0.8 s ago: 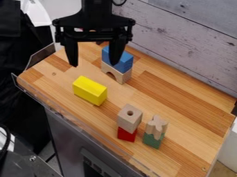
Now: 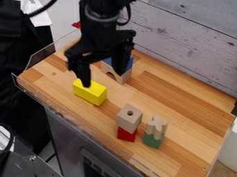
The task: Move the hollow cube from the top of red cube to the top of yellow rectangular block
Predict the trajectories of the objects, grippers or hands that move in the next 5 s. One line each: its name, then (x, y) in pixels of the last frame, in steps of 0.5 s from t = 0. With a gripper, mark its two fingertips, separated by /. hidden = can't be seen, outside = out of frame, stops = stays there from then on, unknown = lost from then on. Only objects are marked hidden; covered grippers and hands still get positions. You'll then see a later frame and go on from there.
hollow wooden cube: (130, 118) (130, 118) (130, 118) (130, 118) (132, 118) (112, 90) (86, 65) (88, 70) (91, 75) (96, 80) (94, 81)
black robot gripper: (87, 87)/(119, 75) (97, 100)/(127, 86) (108, 112)/(134, 97) (117, 122)/(140, 107) (122, 122)/(140, 109) (101, 94)/(120, 81) (75, 69)/(92, 56) (77, 74)/(93, 61) (80, 78)/(96, 66) (86, 83)/(102, 71) (80, 69)/(101, 59)

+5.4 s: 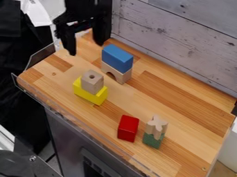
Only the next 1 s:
black robot gripper: (73, 55)/(100, 45) (94, 68)/(128, 68) (107, 76)/(145, 81)

